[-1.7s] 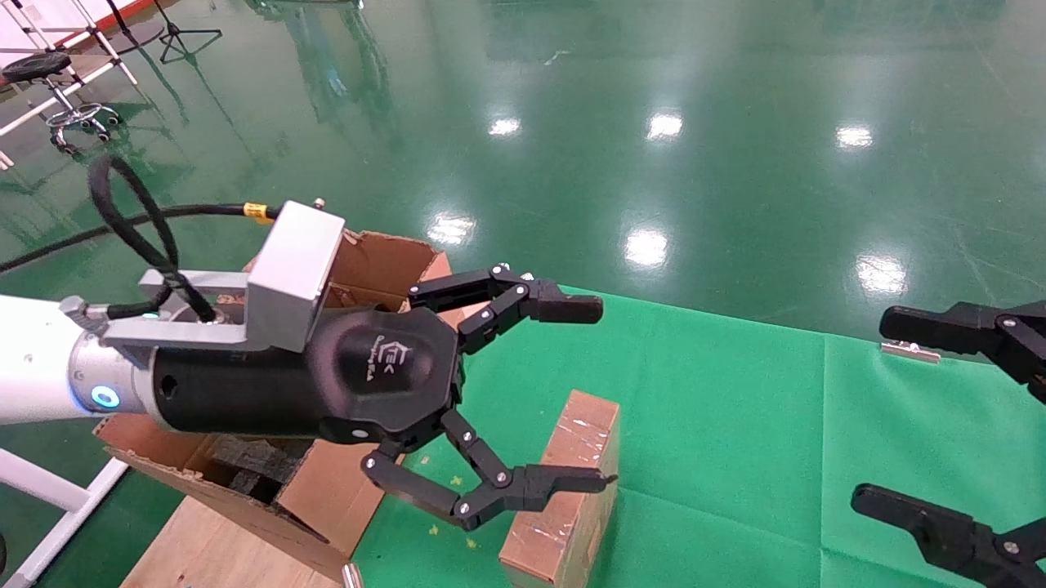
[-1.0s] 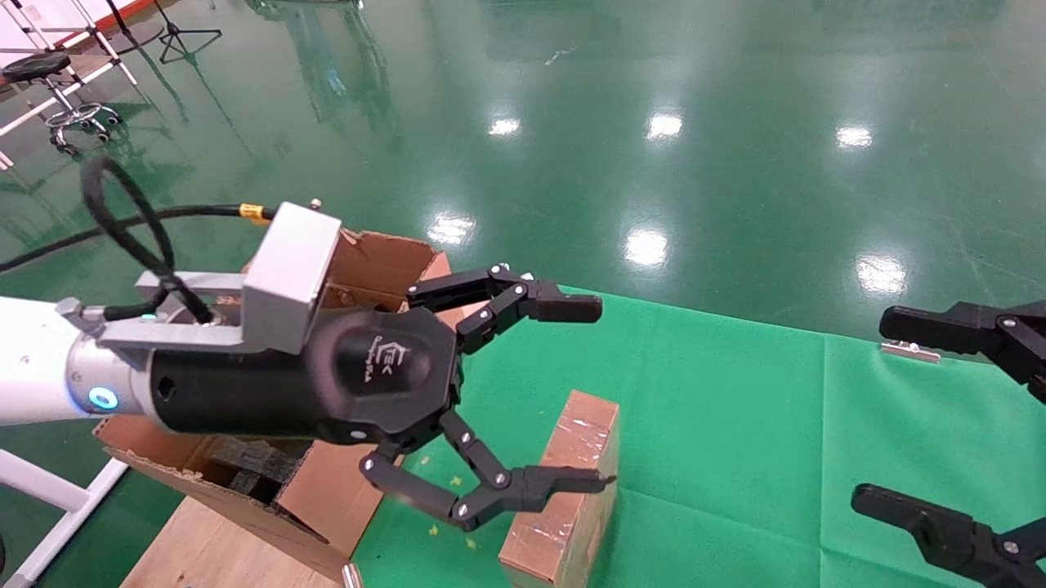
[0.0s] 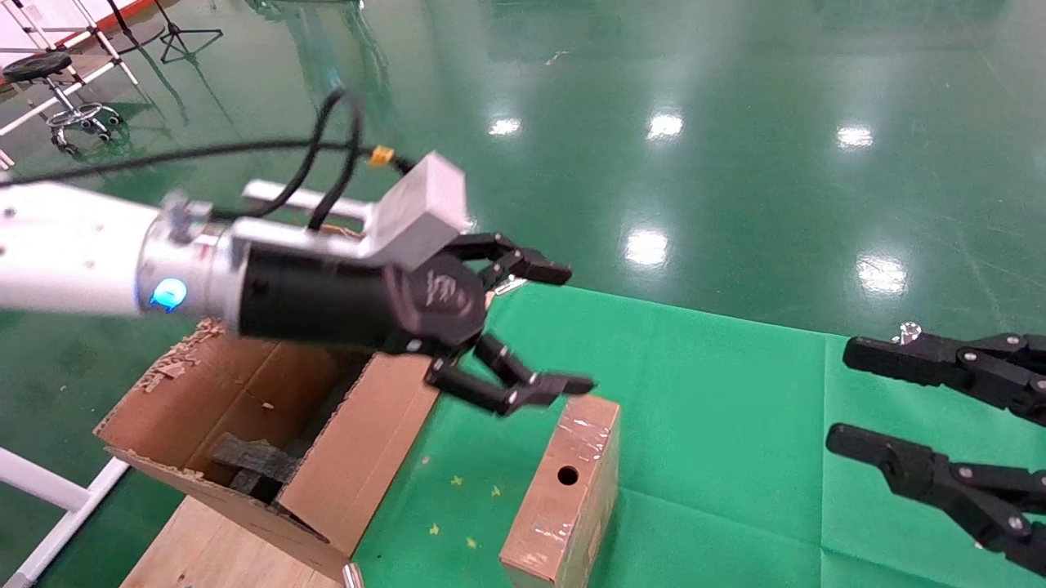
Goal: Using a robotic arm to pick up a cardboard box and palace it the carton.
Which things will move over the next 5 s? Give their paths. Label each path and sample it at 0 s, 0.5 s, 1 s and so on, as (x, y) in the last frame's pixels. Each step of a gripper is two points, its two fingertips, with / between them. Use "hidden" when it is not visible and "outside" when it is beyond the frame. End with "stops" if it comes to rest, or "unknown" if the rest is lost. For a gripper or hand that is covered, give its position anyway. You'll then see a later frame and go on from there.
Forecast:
small taped cardboard box: (562, 500) (562, 500) (562, 500) (562, 500) (562, 500) (558, 501) (555, 464) (455, 306) (281, 202) (219, 327) (226, 340)
robot's left gripper: (586, 371)/(570, 284) (608, 415)/(570, 351) (611, 500)/(566, 429) (614, 535)/(570, 459) (609, 533)/(567, 458) (608, 530)/(570, 462) (603, 475)/(579, 436) (446, 199)/(431, 184) (269, 221)/(254, 210) (242, 300)/(227, 291) (242, 333)/(228, 324)
robot's right gripper: (1025, 516)/(1038, 416) (1016, 475)/(1020, 445) (1016, 464)/(1017, 455) (1016, 464)/(1017, 455) (1016, 464)/(1018, 454) (1017, 482)/(1023, 439) (1033, 532)/outside outside outside stops

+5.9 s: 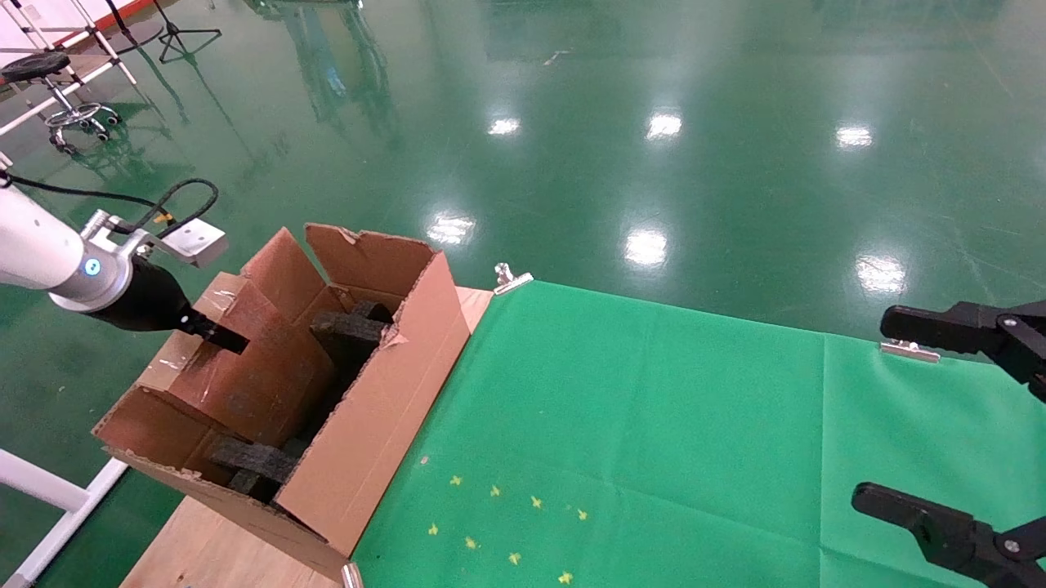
small taped cardboard box: (239, 363) (301, 413) stops
robot's left gripper: (233, 332)/(217, 322) (246, 321)/(215, 302) (265, 248)/(218, 226) (305, 250)/(261, 226) (417, 270)/(383, 239) (508, 297)/(482, 251) (569, 349)/(553, 270) (584, 472)/(587, 323) (583, 478)/(587, 325) (584, 469)/(587, 321) (585, 467)/(586, 320)

